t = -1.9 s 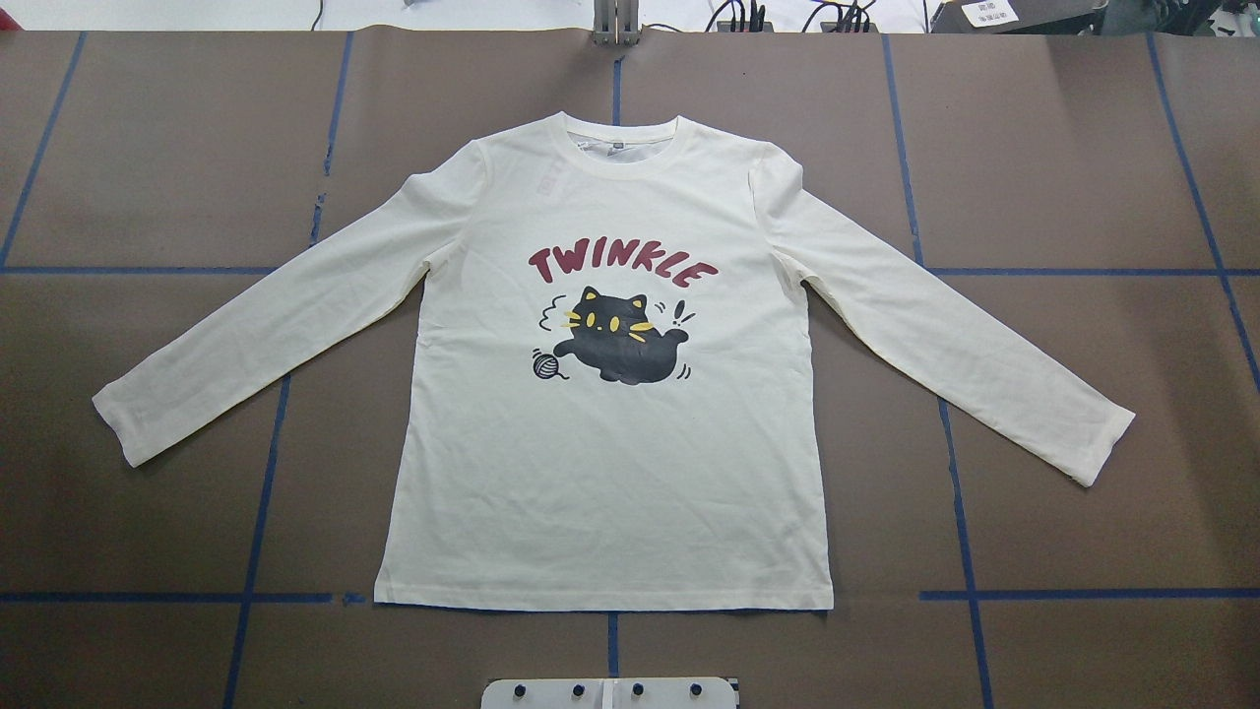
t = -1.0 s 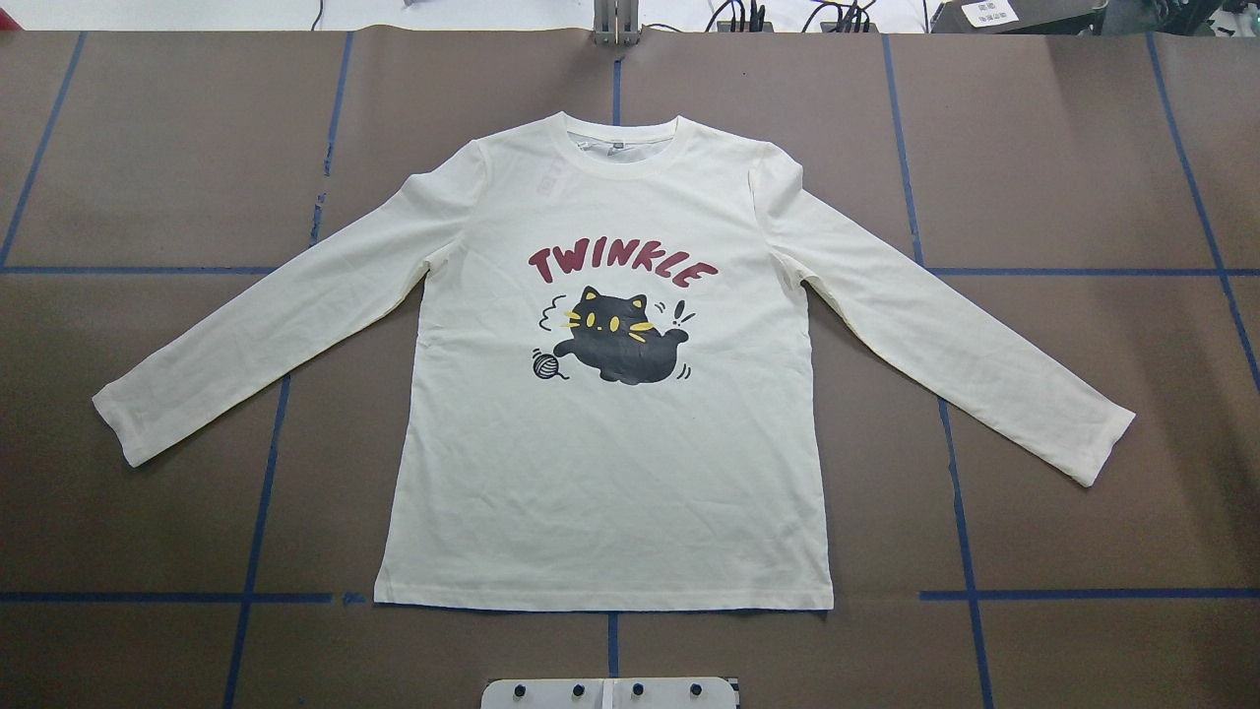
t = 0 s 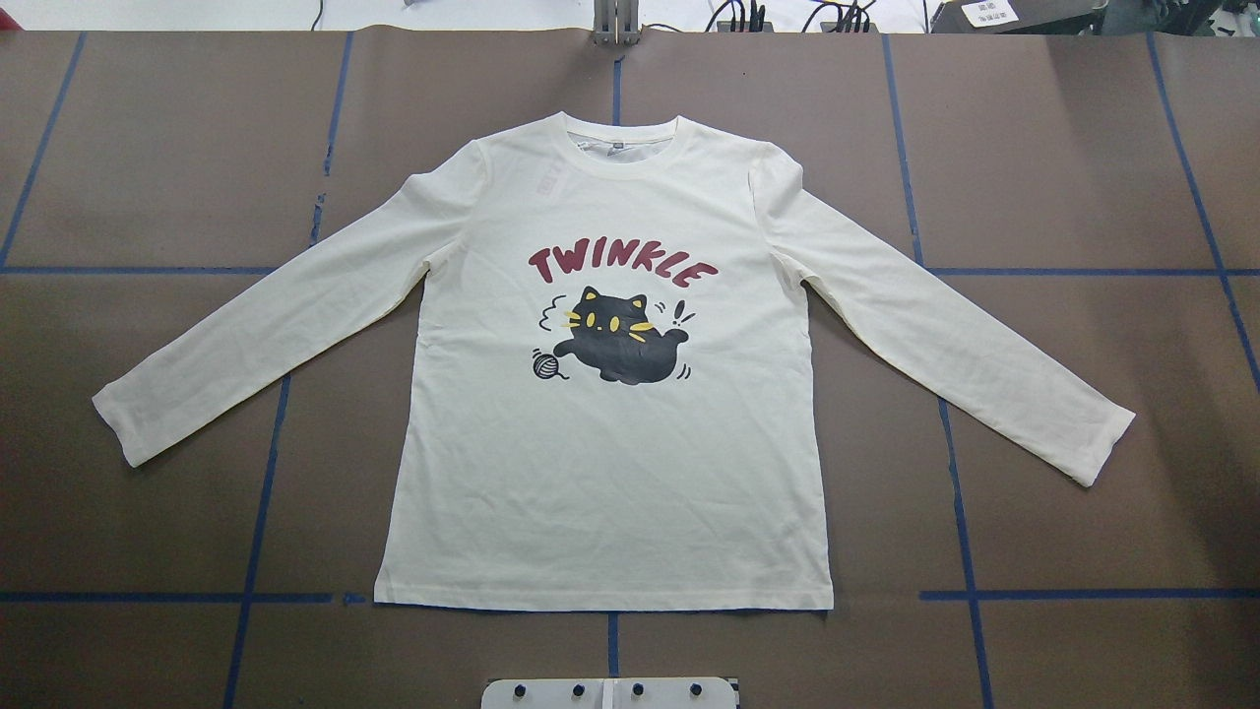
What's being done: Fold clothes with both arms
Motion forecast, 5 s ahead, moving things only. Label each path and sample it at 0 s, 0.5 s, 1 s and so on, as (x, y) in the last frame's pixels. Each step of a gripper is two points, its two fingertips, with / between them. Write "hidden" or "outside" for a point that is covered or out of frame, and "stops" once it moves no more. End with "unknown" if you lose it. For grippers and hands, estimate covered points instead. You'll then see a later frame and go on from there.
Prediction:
robot's right gripper: outside (1125, 305)/(1185, 303) (1095, 379)/(1135, 379) (1103, 403)/(1138, 403) (1106, 409)/(1132, 408) (1116, 408)/(1117, 408) (1099, 409)/(1139, 407) (1103, 410)/(1142, 409) (1113, 405)/(1115, 405) (1086, 376)/(1087, 376) (990, 244)/(990, 244)

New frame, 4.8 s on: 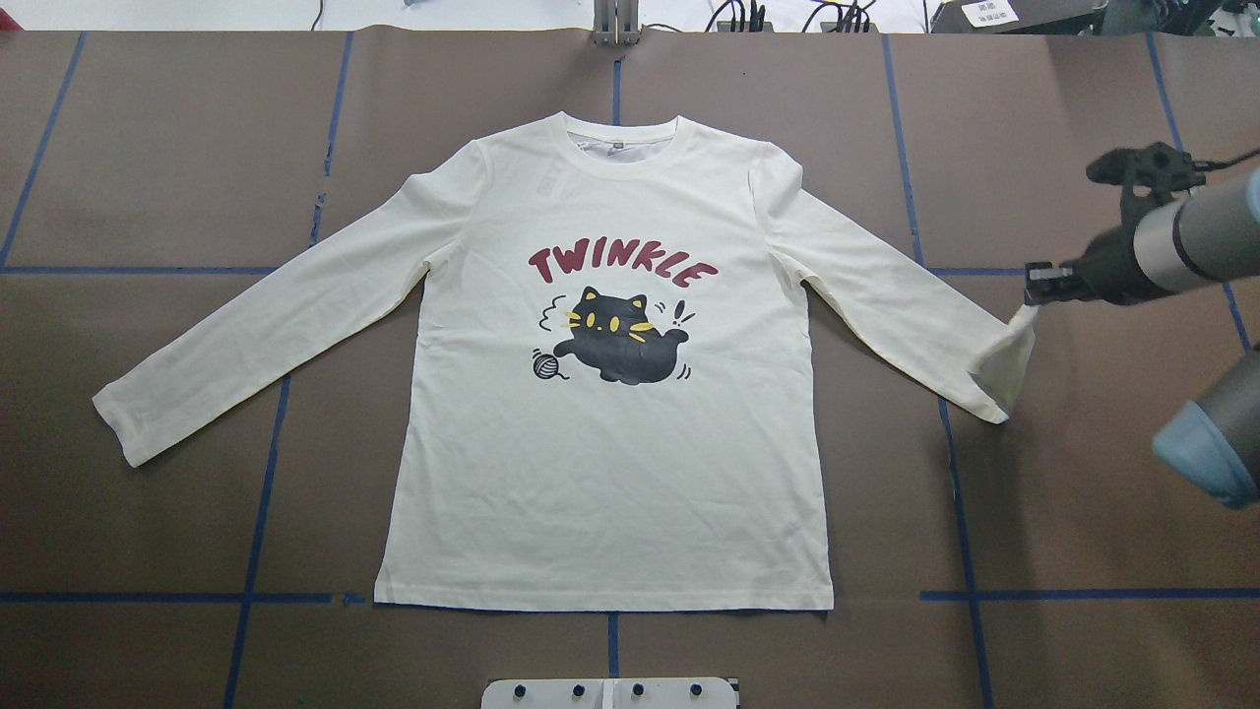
white long-sleeve cat shirt: (608, 360) (599, 355) (589, 355) (579, 356) stops
robot's left gripper: outside outside outside outside outside outside outside outside outside/(47, 203) (45, 294)/(91, 343) (97, 377)/(138, 429)
robot's right gripper: (1027, 298)/(1028, 298) (916, 135)/(917, 135) (739, 26)/(740, 26) (573, 121)/(574, 121) (481, 181)/(482, 181) (433, 176)/(449, 179) (405, 141)/(475, 158) (537, 71)/(622, 83) (825, 47)/(904, 36) (1040, 89)/(1113, 73) (1086, 127)/(1160, 111)

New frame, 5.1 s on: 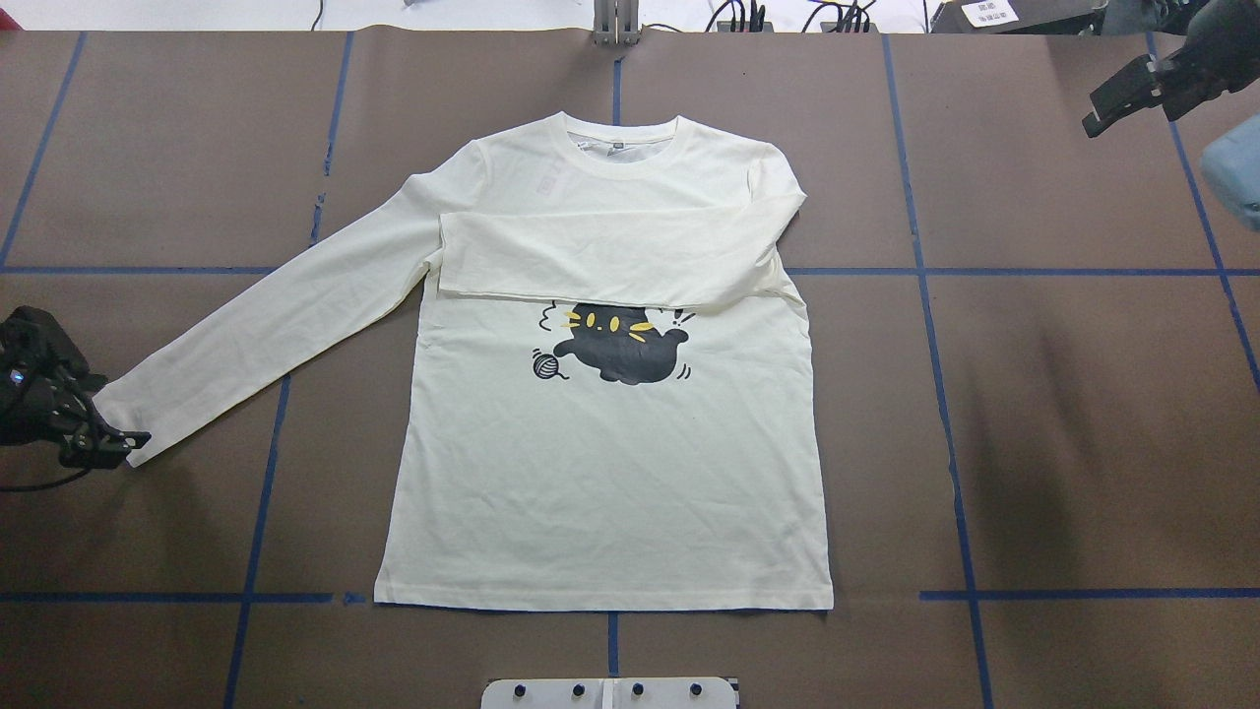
white long-sleeve cat shirt: (575, 360) (575, 360) (575, 360) (577, 360) (589, 359) (599, 361) (608, 364) stops
robot's left gripper: (108, 386)/(147, 439) (120, 408)/(158, 464) (134, 418)/(155, 448) (148, 416)/(149, 417) (220, 270)/(221, 271) (341, 123)/(342, 124) (547, 76)/(549, 77) (661, 168)/(663, 169) (711, 197)/(714, 198) (715, 206)/(776, 222) (628, 148)/(700, 173)
robot's right gripper: (1089, 131)/(1163, 116) (1101, 143)/(1175, 128) (1103, 144)/(1177, 128) (1103, 143)/(1178, 129) (1107, 148)/(1182, 134) (1107, 148)/(1182, 134) (1106, 147)/(1181, 133) (1108, 148)/(1183, 134) (1108, 148)/(1183, 135) (1104, 145)/(1179, 130) (1050, 126)/(1123, 113)

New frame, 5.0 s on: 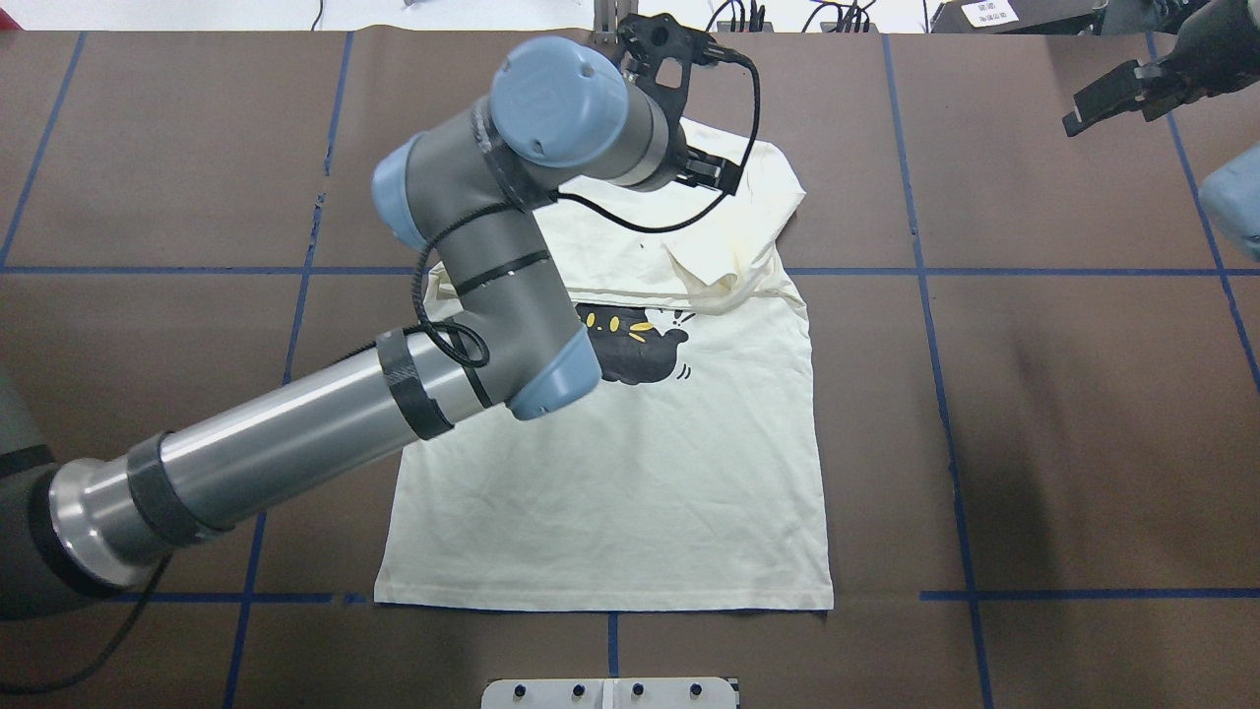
robot's left gripper: (640, 155)/(713, 179) (466, 77)/(530, 112) (269, 8)/(329, 55) (192, 3)/(250, 50) (187, 7)/(244, 54) (184, 11)/(242, 58) (183, 14)/(241, 60) (185, 11)/(243, 58) (198, 13)/(258, 56) (202, 14)/(262, 58) (210, 40)/(273, 79)
robot's right gripper: (1062, 127)/(1134, 114) (882, 118)/(958, 110) (718, 161)/(796, 155) (664, 240)/(723, 220) (676, 271)/(720, 238) (693, 286)/(724, 257) (701, 272)/(724, 250) (725, 248)/(725, 248) (767, 219)/(768, 219) (777, 233)/(796, 224) (735, 221)/(807, 207)

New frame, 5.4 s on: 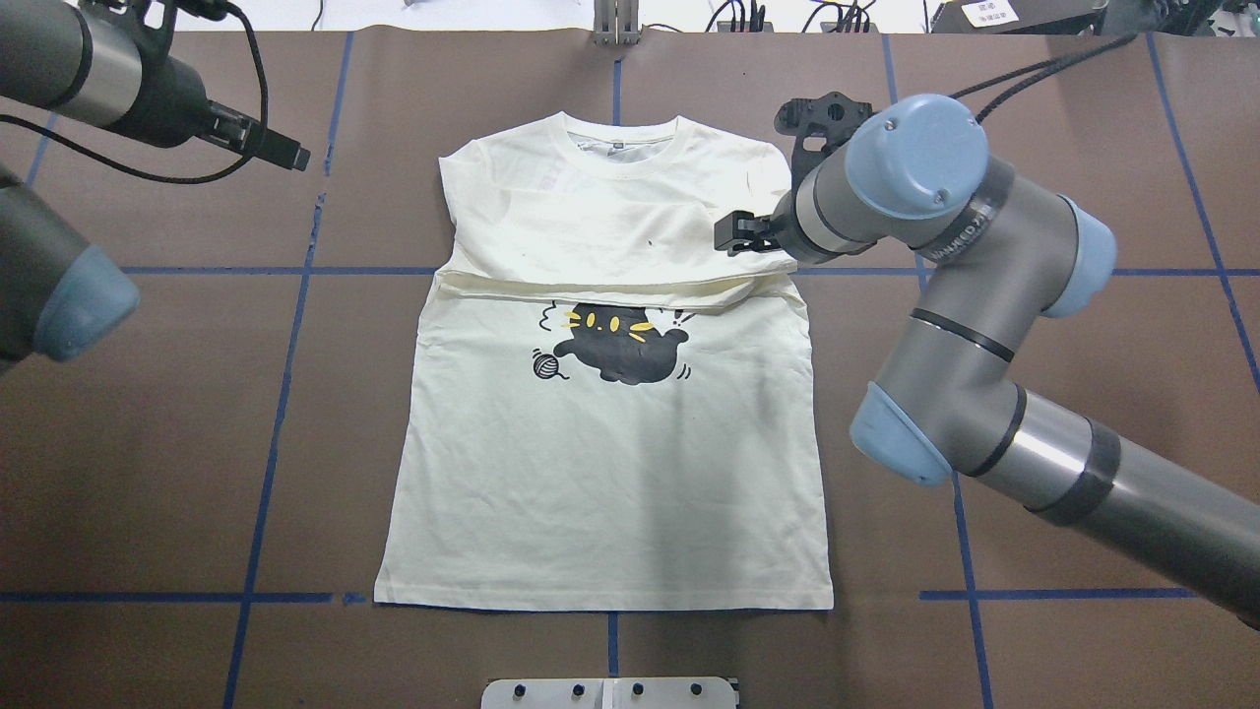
robot's left gripper: (240, 133)/(306, 162) (300, 286)/(361, 293) (374, 447)/(431, 443) (372, 536)/(428, 532) (368, 557)/(417, 554) (371, 567)/(416, 564) (370, 572)/(415, 569) (377, 577)/(412, 575) (383, 586)/(410, 585) (397, 590)/(399, 590) (399, 590)/(401, 590)
robot's right gripper: (732, 248)/(807, 251) (738, 360)/(813, 385) (746, 460)/(820, 488) (756, 470)/(830, 498) (758, 471)/(832, 499) (760, 472)/(834, 499) stops

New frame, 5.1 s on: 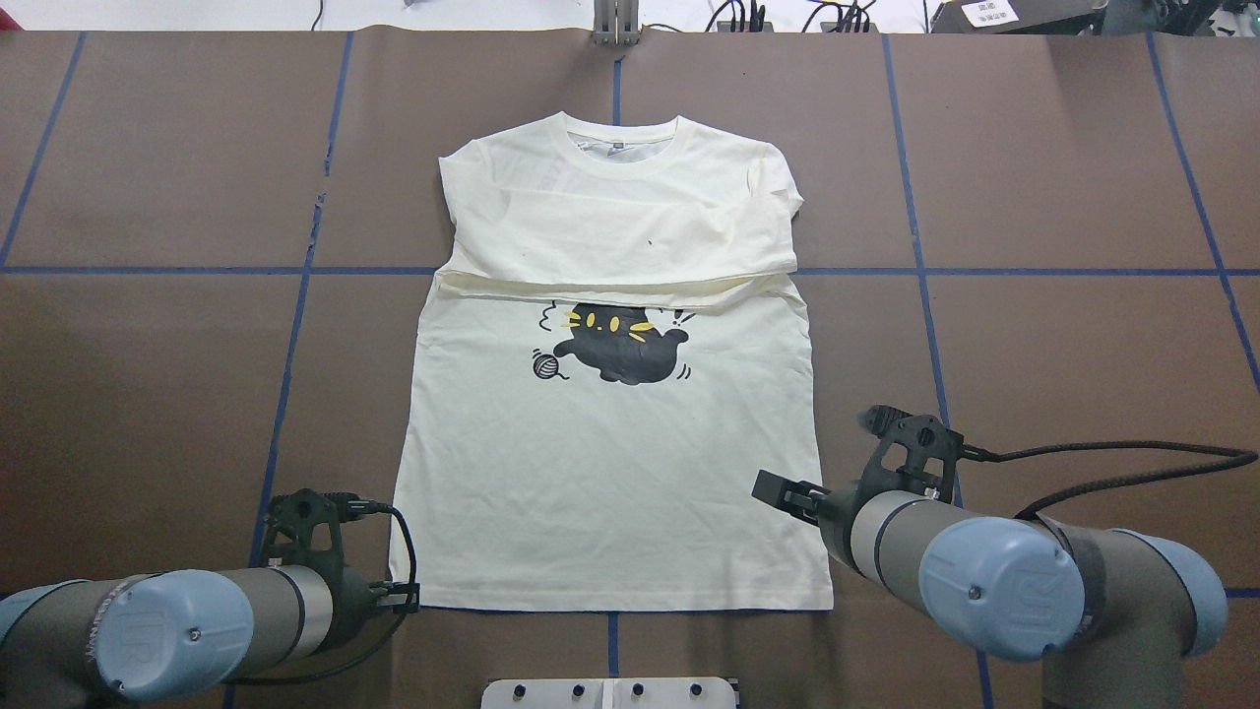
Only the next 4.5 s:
white long-sleeve cat shirt: (614, 368) (614, 368) (614, 368) (614, 368) (614, 368) (614, 368) (616, 368) (626, 363) (639, 424) (645, 462)
robot's left gripper: (400, 590)/(402, 590) (409, 590)/(411, 590) (412, 590)/(414, 590) (412, 589)/(414, 589) (412, 590)/(414, 590) (413, 590)/(415, 589) (416, 588)/(418, 588) (425, 524)/(427, 524) (396, 535)/(399, 535) (383, 550)/(387, 550)
robot's right gripper: (769, 487)/(843, 514) (797, 559)/(865, 582) (810, 579)/(861, 594) (813, 588)/(848, 599) (814, 593)/(843, 602) (820, 596)/(834, 600) (803, 579)/(804, 580) (852, 527)/(854, 527) (897, 627)/(898, 627) (922, 598)/(924, 598)

